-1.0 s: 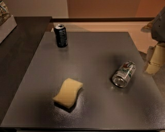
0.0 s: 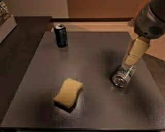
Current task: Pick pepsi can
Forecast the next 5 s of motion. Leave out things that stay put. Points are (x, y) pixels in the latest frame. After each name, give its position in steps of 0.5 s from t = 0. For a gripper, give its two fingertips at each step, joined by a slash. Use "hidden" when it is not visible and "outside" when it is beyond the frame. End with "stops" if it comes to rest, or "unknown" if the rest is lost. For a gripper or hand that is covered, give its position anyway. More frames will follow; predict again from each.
robot gripper: (126, 67)/(129, 24) (107, 61)/(114, 23) (94, 56)/(103, 24) (84, 52)/(94, 24) (75, 48)/(86, 23) (66, 44)/(77, 23) (61, 42)/(72, 23) (57, 41)/(69, 24) (55, 40)/(65, 24) (56, 39)/(62, 29) (57, 36)/(60, 30)

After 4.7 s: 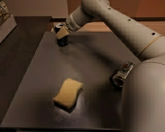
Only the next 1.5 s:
dark blue pepsi can: (62, 35) (62, 33) (63, 28) (63, 24)
robot gripper: (57, 37)/(60, 31) (58, 35)/(60, 29) (59, 30)/(61, 25) (59, 26)/(62, 21)

